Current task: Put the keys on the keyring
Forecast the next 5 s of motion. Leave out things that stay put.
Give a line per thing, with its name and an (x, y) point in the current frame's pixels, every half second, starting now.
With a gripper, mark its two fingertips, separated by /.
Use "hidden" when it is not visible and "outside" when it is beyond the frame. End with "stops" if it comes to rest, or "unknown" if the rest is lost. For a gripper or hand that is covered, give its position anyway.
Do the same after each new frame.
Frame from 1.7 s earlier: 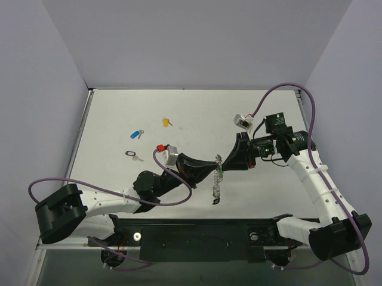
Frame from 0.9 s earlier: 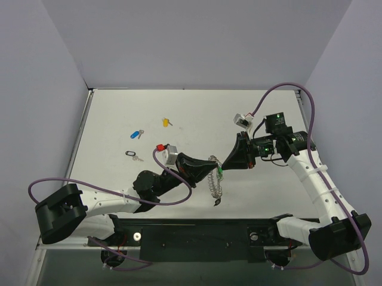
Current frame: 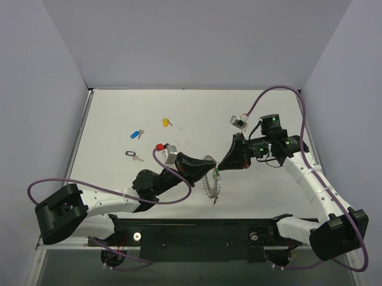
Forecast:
large metal keyring disc with small rings: (211, 177) (209, 177) (211, 178) (213, 179) (214, 180) (212, 183) (210, 186) (208, 177) (209, 161) (213, 154) (214, 154)
key with green tag: (217, 173) (216, 174) (216, 174) (217, 174) (218, 176) (216, 179) (213, 181) (211, 173) (212, 157) (214, 148) (215, 146)
key with black tag: (215, 201) (211, 202) (208, 202) (208, 203) (213, 205) (216, 207) (218, 210) (216, 199) (218, 181) (226, 172) (229, 168)
robot's left gripper: (215, 163)/(215, 163) (215, 163)/(215, 163) (216, 164)/(216, 164) (216, 165)/(216, 165) (215, 167)/(215, 167) (214, 168)/(214, 168) (210, 171)/(210, 171) (208, 164)/(208, 164) (209, 146)/(209, 146) (210, 138)/(210, 138) (210, 137)/(210, 137)
robot's right gripper: (218, 168)/(218, 167) (217, 170)/(217, 169) (217, 172)/(217, 171) (218, 171)/(218, 170) (219, 169)/(219, 167) (220, 168)/(220, 165) (225, 182)/(223, 173) (226, 181)/(226, 170) (223, 169)/(229, 160) (220, 157)/(227, 150) (219, 153)/(221, 151)

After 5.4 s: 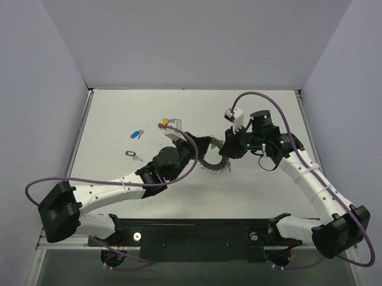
large metal keyring disc with small rings: (214, 155) (246, 149) hidden hidden (276, 150) stops
key with green tag: (214, 146) hidden hidden hidden hidden (270, 147) stops
key with black tag: (230, 167) (235, 145) hidden hidden hidden (274, 157) stops
robot's left gripper: (209, 138)/(210, 137) (177, 139)/(190, 140) (161, 161)/(175, 161) (157, 164)/(171, 165) (157, 164)/(171, 165) (152, 151)/(167, 152) (129, 133)/(147, 134) (126, 140)/(144, 141) (126, 143)/(143, 144) (126, 147)/(144, 148) (126, 149)/(144, 150)
robot's right gripper: (220, 152)/(222, 151) (247, 150)/(249, 149) (287, 144)/(289, 142) (277, 144)/(279, 142) (267, 155)/(276, 148) (268, 148)/(281, 142) (277, 137)/(294, 138) (284, 133)/(304, 139) (288, 132)/(308, 141) stops

